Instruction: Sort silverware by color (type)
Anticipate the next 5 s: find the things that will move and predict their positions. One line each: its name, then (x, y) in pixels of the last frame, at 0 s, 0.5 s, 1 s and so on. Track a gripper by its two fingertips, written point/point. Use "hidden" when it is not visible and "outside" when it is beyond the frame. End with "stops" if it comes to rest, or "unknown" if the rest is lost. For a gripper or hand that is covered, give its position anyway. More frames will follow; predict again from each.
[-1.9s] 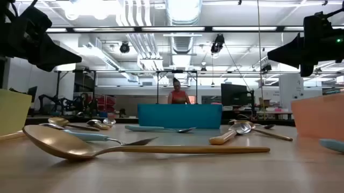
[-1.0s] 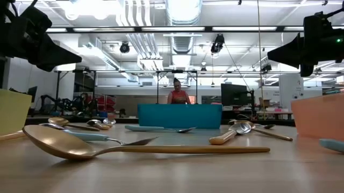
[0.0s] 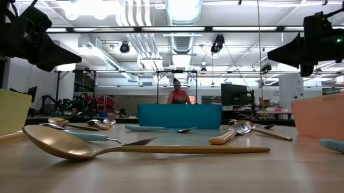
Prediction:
robot's left gripper: (80, 60)/(80, 60) (80, 60)/(80, 60) (82, 47)/(82, 47) (82, 52)/(82, 52) (86, 38)/(86, 38) (86, 12)/(86, 12) (90, 10)/(90, 10) (90, 8)/(90, 8) outside outside outside
robot's right gripper: (266, 64)/(266, 66) (266, 64)/(266, 66) (265, 62)/(266, 65) (266, 57)/(266, 62) (264, 52)/(264, 57) (258, 46)/(258, 50) (250, 38)/(250, 42) (248, 43)/(250, 46) (234, 30)/(236, 33) (219, 33)/(221, 36) (204, 42)/(207, 44)

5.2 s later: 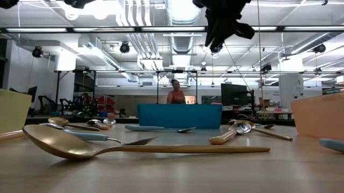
robot's right gripper: (208, 49)/(211, 51) (260, 72)/(264, 71) (254, 94)/(256, 92) (253, 94)/(255, 92) (247, 94)/(255, 92) (241, 96)/(251, 93) (236, 99)/(247, 97) (242, 111)/(254, 108) (242, 119)/(254, 116) (251, 132)/(264, 130) (249, 135)/(262, 132)

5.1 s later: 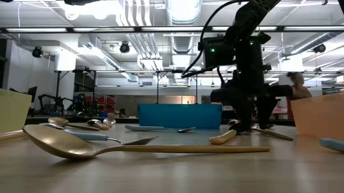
gold spoon: (261, 130) (264, 130) (266, 130) (258, 115) (247, 96) (216, 70) (202, 73) (189, 76) (178, 80) (180, 93) (180, 96)
robot's right gripper: (248, 135)/(261, 132) (247, 135)/(251, 134) (247, 135)/(248, 135) (244, 122)/(244, 122) (230, 96)/(230, 96) (201, 70)/(202, 70) (191, 69)/(191, 69) (183, 72)/(183, 72) (168, 77)/(168, 77) (171, 91)/(171, 91) (172, 94)/(172, 94)

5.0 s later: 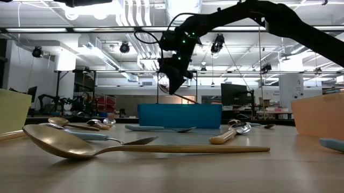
gold spoon: (180, 96) (181, 101) (182, 107) (183, 112) hidden hidden hidden hidden hidden hidden hidden
robot's right gripper: (172, 94)/(172, 94) (174, 101)/(174, 101) (174, 103)/(174, 103) (175, 111)/(175, 111) (175, 113)/(175, 113) (172, 113)/(172, 113) (169, 112)/(170, 112) (172, 113)/(174, 113) (179, 116)/(181, 115) stops

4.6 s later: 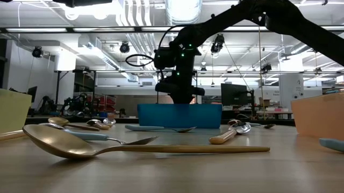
robot's left gripper: (111, 1)/(111, 1) (111, 2)/(111, 2) (111, 2)/(111, 2) (111, 2)/(111, 2) (111, 2)/(111, 2) (107, 29)/(107, 29) (120, 31)/(120, 31) (134, 57)/(134, 57) (145, 71)/(145, 71) (147, 73)/(147, 73) (147, 92)/(147, 92)
robot's right gripper: (179, 115)/(180, 115) (178, 116)/(180, 116) (183, 120)/(184, 120) (187, 121)/(188, 121) (185, 120)/(186, 119) (173, 105)/(174, 105) (187, 103)/(187, 103) (190, 112)/(191, 113) (181, 114)/(183, 115) (186, 117)/(188, 117) (185, 117)/(187, 117)

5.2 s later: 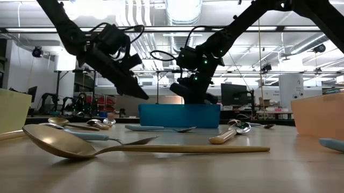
robot's left gripper: (147, 98)/(147, 98) (153, 102)/(153, 102) (152, 105)/(152, 105) (153, 104)/(153, 104) (153, 104)/(153, 104) (153, 87)/(153, 87) (147, 51)/(147, 51) (143, 39)/(143, 39) (142, 41)/(142, 41) stops
robot's right gripper: (185, 117)/(186, 117) (188, 124)/(190, 124) (188, 124)/(190, 124) (190, 122)/(192, 122) (189, 115)/(191, 115) (179, 109)/(181, 109) (177, 107)/(178, 108) (161, 91)/(162, 91) (166, 106)/(168, 107) (178, 115)/(179, 115) (182, 122)/(184, 122)

